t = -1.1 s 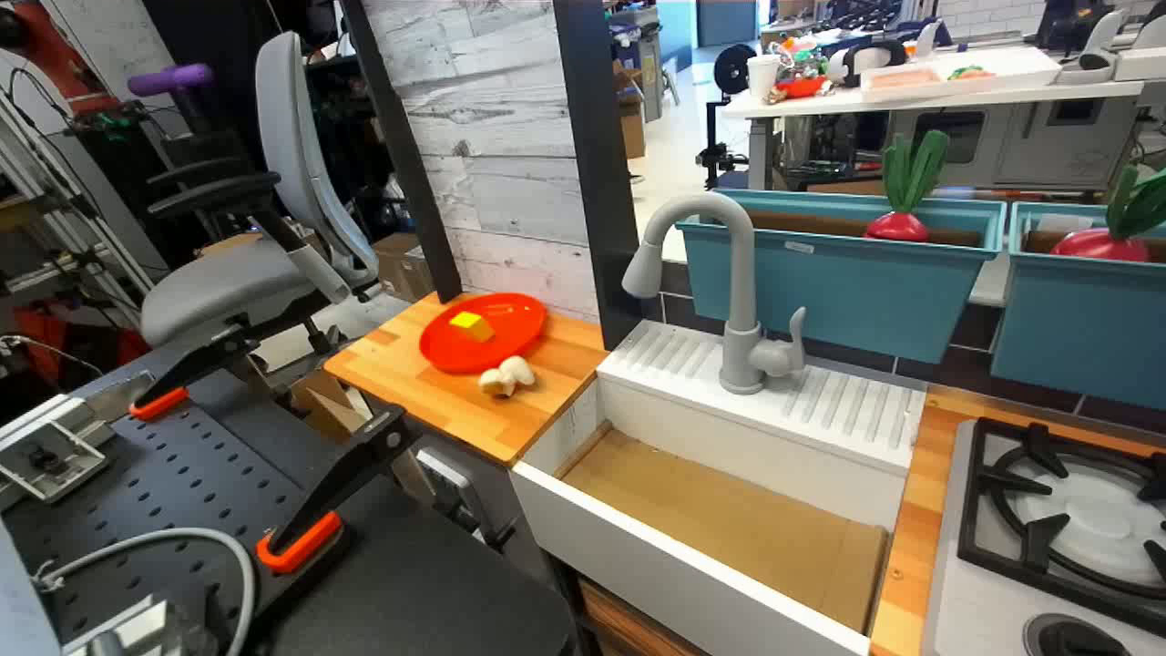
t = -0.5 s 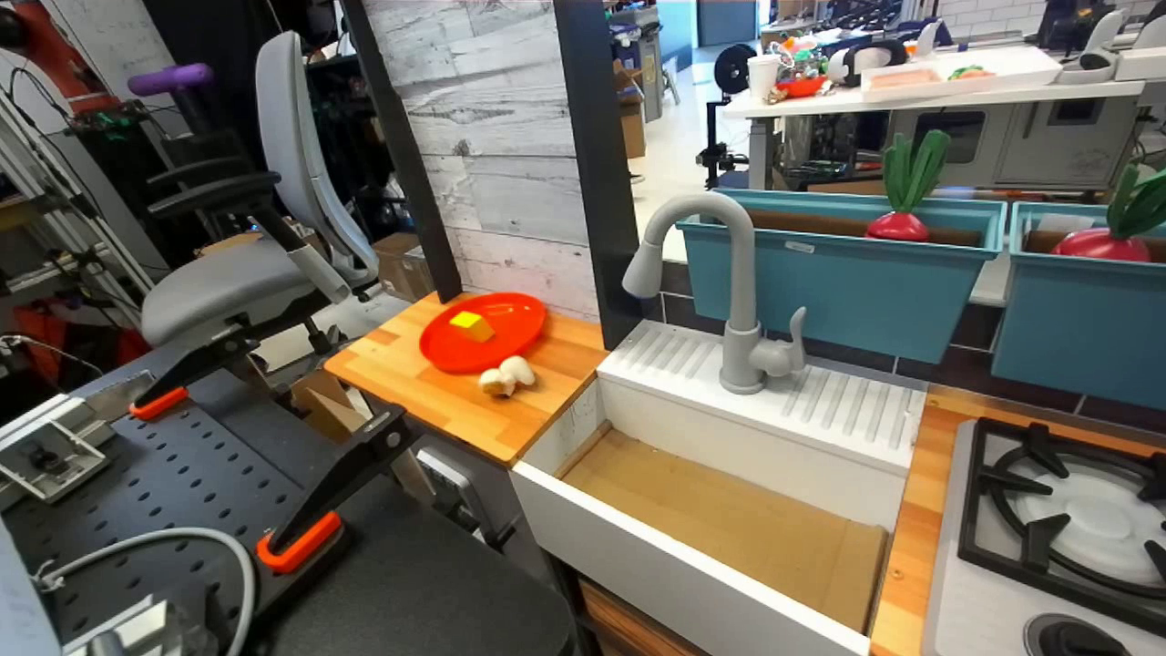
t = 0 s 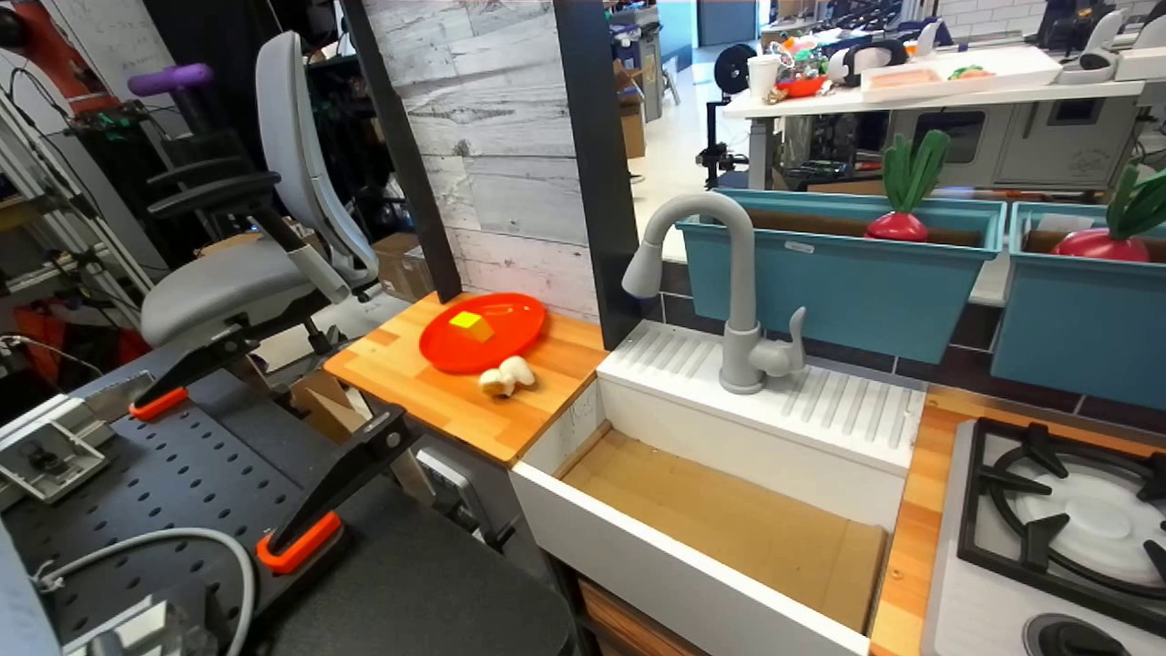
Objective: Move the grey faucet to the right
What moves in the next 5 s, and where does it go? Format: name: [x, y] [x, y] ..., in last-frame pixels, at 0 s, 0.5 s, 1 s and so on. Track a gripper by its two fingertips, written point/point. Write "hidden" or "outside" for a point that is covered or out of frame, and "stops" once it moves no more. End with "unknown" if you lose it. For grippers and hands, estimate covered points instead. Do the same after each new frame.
gripper: outside [548, 50]/[514, 27] [630, 165]/[600, 121] [644, 228]/[624, 181] [659, 241]/[645, 195] [667, 241]/[662, 220] [671, 243]/[668, 231] [679, 257]/[669, 247] [701, 265]/[683, 258] [728, 270]/[691, 261] [783, 264]/[687, 251]

